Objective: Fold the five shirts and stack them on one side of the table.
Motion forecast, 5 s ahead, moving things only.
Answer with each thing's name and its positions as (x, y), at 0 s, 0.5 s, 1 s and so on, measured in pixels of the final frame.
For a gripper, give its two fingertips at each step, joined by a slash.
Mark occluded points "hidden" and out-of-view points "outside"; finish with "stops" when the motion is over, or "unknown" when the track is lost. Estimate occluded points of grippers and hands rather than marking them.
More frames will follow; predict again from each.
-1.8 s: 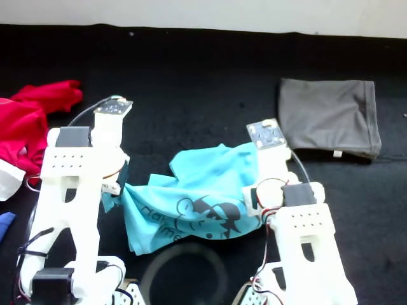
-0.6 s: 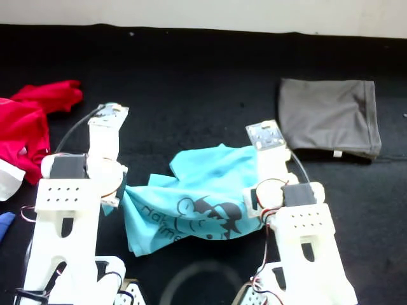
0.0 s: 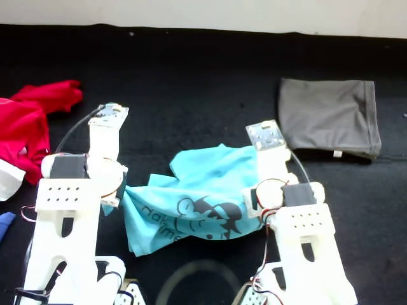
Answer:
turquoise printed shirt: (199, 200) (199, 200) (199, 200) (199, 200) (199, 200) (199, 200) (199, 200) (199, 199) (199, 199) (199, 199) (197, 185)
left gripper: (119, 200)/(114, 199) (119, 200)/(114, 199) (119, 200)/(114, 199) (119, 200)/(114, 199) (119, 200)/(114, 199) (119, 200)/(114, 199) (119, 200)/(114, 199) (119, 200)/(114, 199) (119, 200)/(114, 199) (119, 200)/(114, 199) (115, 189)/(110, 187)
right gripper: (261, 215)/(272, 212) (269, 191)/(286, 187) (237, 157)/(253, 152) (215, 170)/(231, 163) (213, 166)/(225, 161) (206, 149)/(222, 142) (206, 170)/(222, 164) (208, 169)/(223, 163) (210, 165)/(220, 161) (212, 160)/(218, 158) (231, 133)/(236, 131)

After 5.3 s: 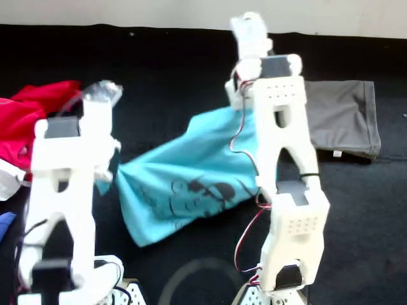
turquoise printed shirt: (196, 175) (194, 164) (200, 178) (201, 181) (202, 184) (203, 185) (205, 186) (211, 187) stops
left gripper: (112, 180)/(107, 178) (114, 174)/(110, 171) (132, 210)/(127, 207) (129, 203)/(125, 200) (126, 196)/(122, 193) (127, 203)/(122, 200) (128, 213)/(123, 209) (150, 228)/(145, 224) (165, 240)/(160, 235) (161, 243)/(151, 233) (154, 244)/(144, 233)
right gripper: (245, 112)/(251, 111) (254, 125)/(259, 124) (257, 159)/(262, 159) (268, 170)/(274, 170) (280, 181)/(285, 181) (282, 183)/(287, 183) stops

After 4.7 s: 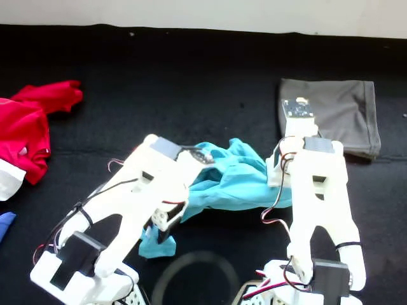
turquoise printed shirt: (213, 188) (212, 188) (211, 188) (210, 189) (209, 189) (208, 192) (207, 197) (205, 196) (205, 192) (205, 183) (205, 179)
left gripper: (159, 243)/(146, 229) (151, 244)/(142, 235) (143, 246)/(139, 240) (133, 235)/(130, 231) (122, 221)/(119, 217) (113, 213)/(110, 209) (112, 224)/(109, 220) (112, 224)/(109, 219) (109, 220)/(107, 216) (97, 202)/(94, 198) (89, 193)/(85, 189)
right gripper: (282, 184)/(287, 184) (281, 184)/(286, 184) (280, 184)/(285, 184) (280, 184)/(285, 184) (281, 184)/(286, 184) (280, 191)/(285, 190) (276, 214)/(281, 212) (270, 198)/(275, 196) (267, 173)/(273, 171) (269, 145)/(278, 144) (261, 141)/(274, 138)

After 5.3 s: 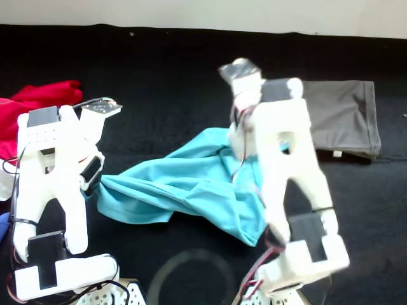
turquoise printed shirt: (205, 179) (205, 179) (205, 179) (205, 179) (205, 180) (204, 182) (204, 184) stops
right gripper: (247, 159)/(263, 154) (226, 210)/(241, 202) (223, 232)/(236, 223) (227, 229)/(240, 219) (227, 231)/(237, 224) (218, 249)/(222, 244) (214, 257)/(218, 253) (212, 263)/(215, 259) (212, 260)/(215, 255) (236, 229)/(241, 226) (242, 207)/(246, 204)

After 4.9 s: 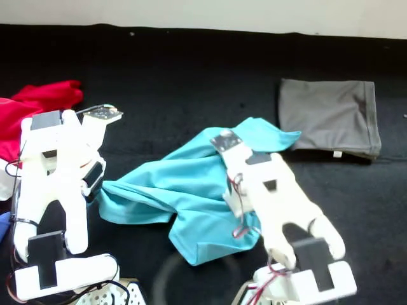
turquoise printed shirt: (203, 187) (197, 178) (194, 171) (197, 172) (197, 172) (197, 172) (197, 172) (197, 172) (199, 168) (203, 159) (207, 150)
left gripper: (88, 202)/(85, 198) (88, 196)/(85, 192) (88, 191)/(84, 187) (87, 189)/(84, 186) (87, 189)/(84, 186) (87, 189)/(84, 186) (87, 189)/(84, 186) (87, 190)/(84, 187) (91, 187)/(88, 183) (102, 173)/(98, 169) (113, 158)/(108, 155)
right gripper: (242, 213)/(246, 211) (242, 179)/(247, 177) (240, 160)/(245, 157) (231, 194)/(238, 190) (233, 202)/(247, 195) (223, 220)/(237, 211) (222, 221)/(236, 211) (223, 219)/(233, 212) (236, 200)/(241, 197) (261, 162)/(267, 159) (287, 123)/(293, 121)

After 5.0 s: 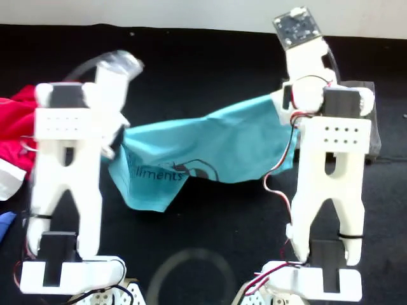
turquoise printed shirt: (207, 150) (214, 161) (213, 161) (214, 161) (212, 159) stops
left gripper: (113, 158)/(108, 155) (146, 188)/(136, 184) (146, 188)/(120, 181) (146, 191)/(130, 186) (133, 174)/(128, 171) (127, 169)/(118, 165) (132, 183)/(110, 180) (131, 188)/(104, 188) (136, 182)/(114, 183) (141, 177)/(124, 177) (136, 175)/(127, 174)
right gripper: (287, 123)/(293, 121) (280, 137)/(286, 135) (280, 137)/(286, 136) (280, 137)/(286, 136) (282, 133)/(287, 132) (283, 128)/(288, 127) stops

